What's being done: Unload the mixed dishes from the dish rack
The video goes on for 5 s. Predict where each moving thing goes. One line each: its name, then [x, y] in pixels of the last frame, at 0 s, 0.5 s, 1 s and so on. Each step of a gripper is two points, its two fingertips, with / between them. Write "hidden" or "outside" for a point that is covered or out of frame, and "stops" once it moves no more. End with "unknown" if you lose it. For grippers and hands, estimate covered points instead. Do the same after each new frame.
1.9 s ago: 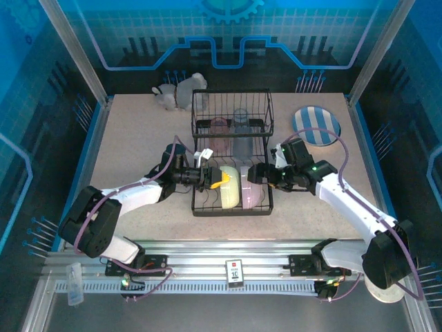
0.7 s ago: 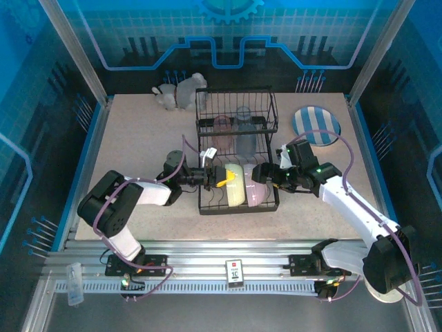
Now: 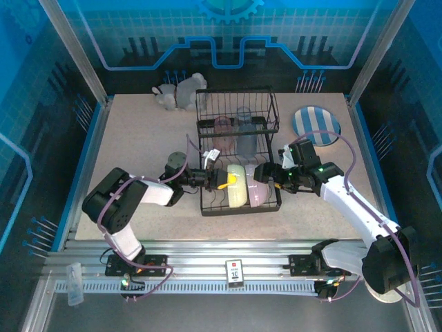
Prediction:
light green bowl: [237, 185] [240, 186] [243, 186] [247, 187] [250, 187] [249, 184] [246, 179] [240, 176] [234, 175] [227, 174] [229, 171]
lilac bowl: [257, 185] [260, 185] [263, 185] [265, 185] stops
robot's left gripper: [236, 181]/[236, 180] [239, 180]/[239, 180] [240, 179]/[240, 179] [246, 184]/[246, 183] [248, 181]/[248, 181] [248, 175]/[248, 174] [244, 174]/[245, 173] [236, 173]/[237, 172] [227, 180]/[228, 180] [228, 184]/[228, 184] [231, 202]/[232, 203]
robot's right gripper: [256, 177]/[275, 184] [258, 176]/[277, 183] [264, 173]/[283, 182] [264, 174]/[283, 182] [265, 173]/[284, 182] [267, 171]/[286, 180] [267, 171]/[286, 180] [267, 172]/[286, 181] [268, 172]/[288, 181] [271, 155]/[291, 164] [271, 141]/[292, 147]

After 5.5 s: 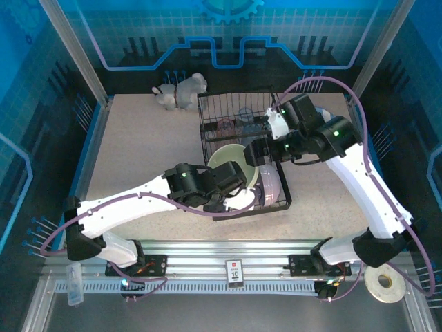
light green bowl: [233, 167] [237, 166] [238, 161] [238, 162] [240, 161] [239, 162] [238, 160] [239, 164] stops
robot's left gripper: [228, 194]/[228, 195] [231, 191]/[231, 192] [233, 185]/[233, 186] [233, 185]/[233, 187] [235, 184]/[234, 185] [236, 185]/[236, 186] [238, 182]/[237, 187] [243, 170]/[241, 189] [244, 164]/[242, 191] [243, 163]/[242, 193] [240, 163]/[245, 194]
robot's right gripper: [247, 158]/[270, 154] [248, 162]/[265, 156] [253, 161]/[264, 157] [258, 161]/[264, 159] [259, 162]/[267, 159] [261, 160]/[264, 160] [261, 157]/[262, 157] [261, 159]/[262, 158] stops

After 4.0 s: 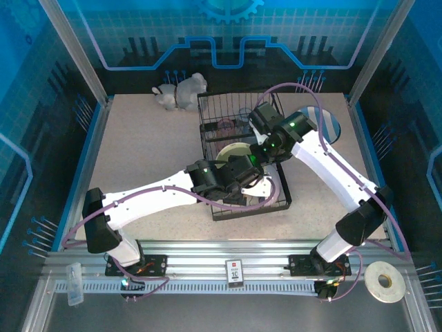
light green bowl: [240, 166] [241, 165] [242, 164] [256, 163] [288, 160] [310, 157] [316, 157] stops
lilac bowl: [267, 185] [267, 185] [267, 185] [267, 185] [267, 185] [267, 185] [266, 184] [256, 184] [246, 185] stops
black wire dish rack: [244, 154] [244, 154] [244, 154] [244, 154] [244, 154] [244, 154] [243, 153] [236, 151] [226, 151] stops
translucent pink cup: [226, 137] [226, 137] [226, 137] [226, 137] [226, 137] [226, 137] [225, 136] [220, 134] [213, 134] stops
translucent blue bottle: [249, 133] [249, 133] [249, 133] [249, 133] [249, 133] [249, 133] [249, 133] [243, 132] [235, 133] stops
robot's left gripper: [244, 164]/[242, 191] [243, 163]/[242, 193] [240, 163]/[246, 194] [208, 138]/[230, 160] [197, 170]/[219, 179] [198, 187]/[213, 188] [206, 185]/[208, 184] [198, 178]/[199, 178] [185, 180]/[186, 180] [174, 179]/[188, 173] [171, 175]/[187, 169]
robot's right gripper: [261, 160]/[262, 160] [259, 161]/[260, 161] [259, 161]/[260, 160] [273, 153]/[274, 153] [316, 149]/[317, 150] [333, 169]/[334, 169] [335, 170]/[336, 170] [337, 172]/[338, 173] [333, 170]/[334, 171] [332, 173]/[332, 173] [328, 165]/[333, 170]

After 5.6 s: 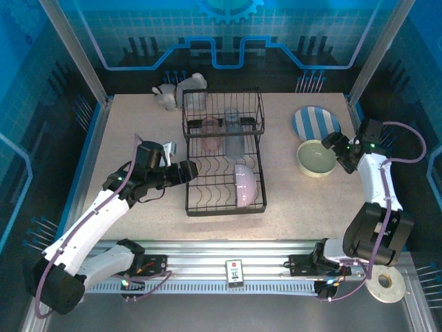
robot's left gripper: [182, 174]/[196, 170] [205, 180]/[218, 178] [225, 180]/[235, 178] [234, 178]/[240, 177] [240, 178]/[245, 176] [245, 178]/[246, 177] [245, 179]/[246, 178] [247, 185]/[248, 185] [249, 187]/[250, 188] [242, 190]/[243, 190] [239, 189]/[240, 190]
robot's right gripper: [326, 144]/[340, 161] [291, 145]/[309, 158] [261, 170]/[280, 176] [261, 181]/[275, 186] [261, 185]/[268, 187] [262, 185]/[264, 186] stops

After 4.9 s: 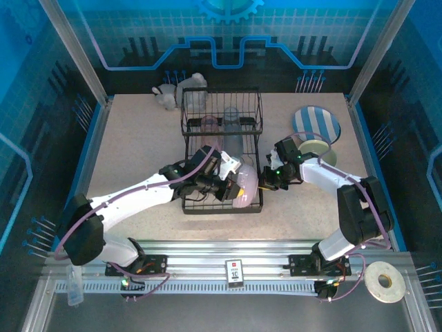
lilac bowl: [245, 185] [234, 183] [230, 176] [230, 174] [229, 177] [229, 179] [232, 181] stops
robot's left gripper: [238, 190]/[240, 191] [237, 186]/[237, 186] [236, 185]/[236, 185] [234, 187]/[234, 188] [235, 196]/[235, 196] [240, 198]/[240, 198] [240, 198]/[240, 198] [240, 198]/[240, 198] [241, 198]/[241, 198] [241, 197]/[241, 198] [245, 185]/[246, 201]
robot's right gripper: [260, 186]/[260, 186] [260, 185]/[261, 185] [261, 184]/[264, 185] [259, 165]/[269, 168] [261, 155]/[278, 156] [247, 173]/[264, 168] [252, 177]/[264, 173] [256, 177]/[262, 175] [256, 176]/[258, 176] stops

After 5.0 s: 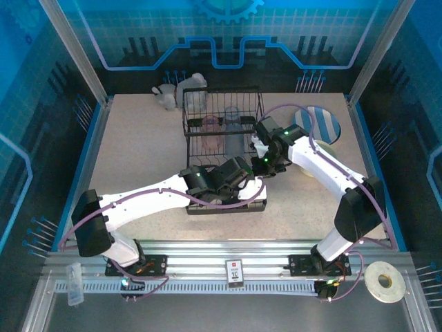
lilac bowl: [234, 183] [235, 183] [246, 186] [260, 183] [285, 170] [312, 158] [322, 155] stops
robot's left gripper: [245, 186]/[246, 201] [247, 176]/[249, 205] [246, 167]/[255, 196] [230, 159]/[246, 185] [210, 176]/[229, 197] [214, 177]/[234, 195] [204, 169]/[226, 182] [203, 170]/[225, 181] [195, 171]/[218, 179] [185, 172]/[209, 178] [178, 174]/[202, 178]
robot's right gripper: [257, 177]/[258, 177] [258, 178]/[259, 178] [266, 181]/[267, 180] [279, 183]/[280, 183] [302, 180]/[303, 180] [333, 170]/[334, 170] [337, 168]/[337, 168] [335, 165]/[335, 165] [333, 166]/[334, 167] [329, 150]/[339, 166] [324, 137]/[338, 157]

